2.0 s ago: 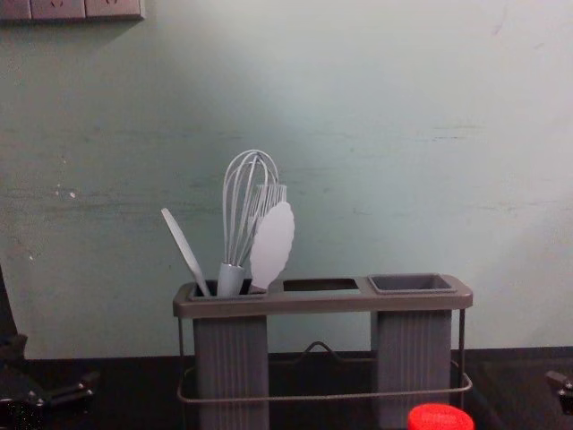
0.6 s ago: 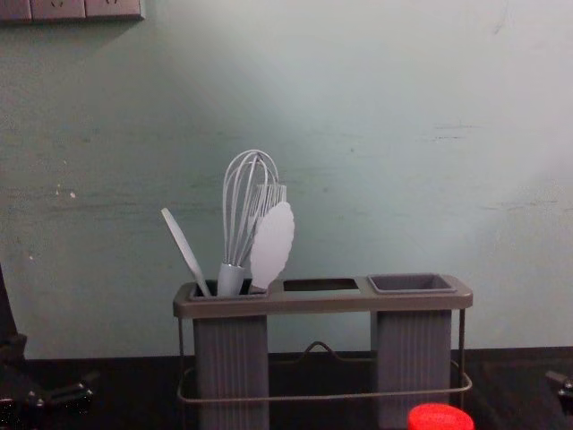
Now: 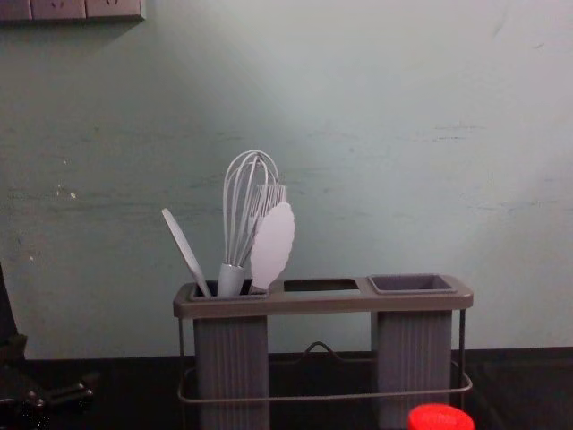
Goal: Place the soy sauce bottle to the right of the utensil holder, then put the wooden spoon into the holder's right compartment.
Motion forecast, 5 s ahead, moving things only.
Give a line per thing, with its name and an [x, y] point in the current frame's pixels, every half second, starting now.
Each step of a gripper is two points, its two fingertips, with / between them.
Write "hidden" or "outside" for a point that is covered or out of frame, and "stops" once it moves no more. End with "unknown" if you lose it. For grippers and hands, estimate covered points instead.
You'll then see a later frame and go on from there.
soy sauce bottle with red cap: [441, 419] [441, 419] [441, 419] [441, 419] [441, 419] [441, 419] [441, 419] [444, 417] [487, 398] [529, 381] [549, 374]
robot's right gripper: outside outside outside outside outside/[513, 414] outside/[457, 410] outside/[435, 410] outside/[421, 425] [438, 411]/[460, 385] [496, 366]/[517, 345] [522, 338]/[543, 322]

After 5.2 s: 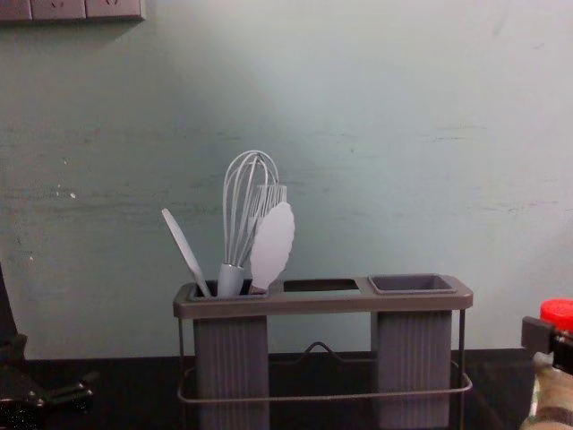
soy sauce bottle with red cap: [552, 373] [551, 369] [542, 364] [526, 363] [513, 362] [511, 366] stops
robot's right gripper: [529, 334]/[550, 318] [527, 319]/[549, 306] [521, 304]/[543, 294] [500, 299]/[521, 290] [488, 297]/[509, 289] [486, 296]/[509, 287] [491, 264]/[541, 247] [490, 272]/[550, 248] [448, 324]/[511, 290] [388, 413]/[458, 365] outside/[410, 401]

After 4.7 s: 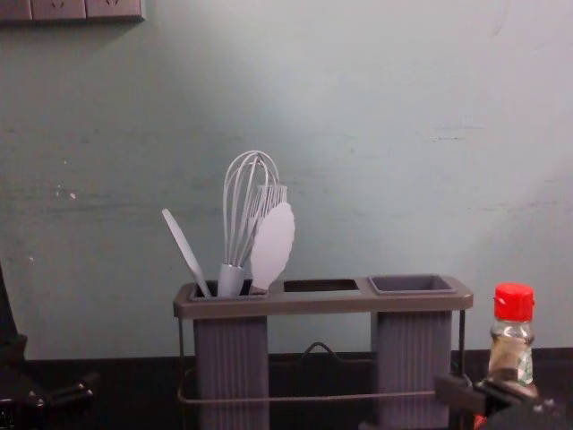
robot's right gripper: outside/[439, 387] outside/[398, 405] outside/[378, 408] outside/[379, 409] outside/[372, 428] outside outside outside outside outside outside

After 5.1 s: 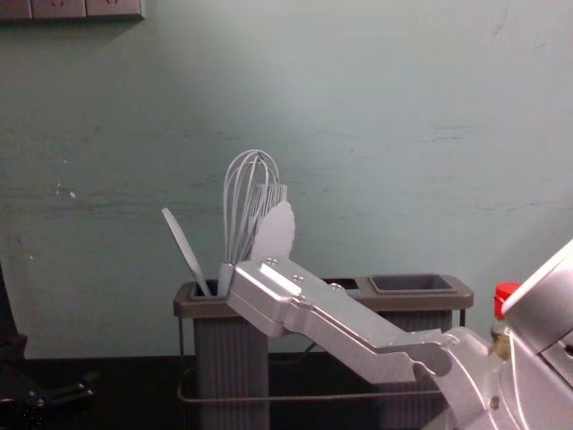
wooden spoon: hidden hidden hidden [368, 427] [412, 388] [475, 325] [505, 300] [517, 290] [517, 288] [500, 224] [460, 160]
robot's right gripper: outside outside outside outside outside/[424, 390] [416, 314]/[479, 272] [452, 263]/[516, 224] [455, 270]/[519, 231] [456, 268]/[520, 228] [438, 176]/[503, 141] [401, 100]/[463, 69]

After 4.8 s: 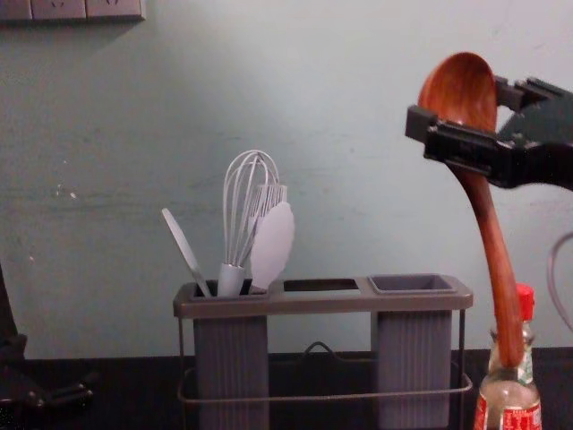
wooden spoon: [474, 177] [440, 135] [421, 118] [409, 128] [405, 148] [407, 170] [411, 192] [413, 208] [415, 220] [417, 231] [411, 243]
robot's right gripper: [413, 122]/[476, 90] [385, 77]/[446, 49] [372, 59]/[432, 36] [367, 77]/[426, 58] [359, 103]/[417, 83] [366, 119]/[424, 97] [371, 143]/[428, 121] [375, 156]/[432, 133] [374, 171]/[431, 149] [380, 183]/[437, 161] [379, 172]/[448, 147]

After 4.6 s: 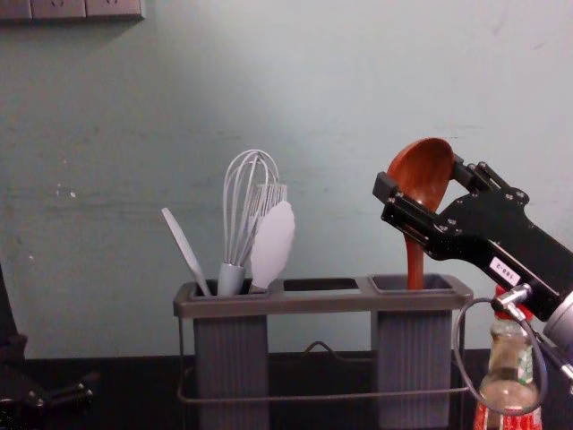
wooden spoon: [417, 233] [409, 245] [401, 258] [393, 271] stops
robot's right gripper: [380, 183]/[439, 161] [383, 162]/[453, 137] [422, 118]/[494, 94] [485, 104]/[558, 75] [537, 139]/outside outside outside outside stops

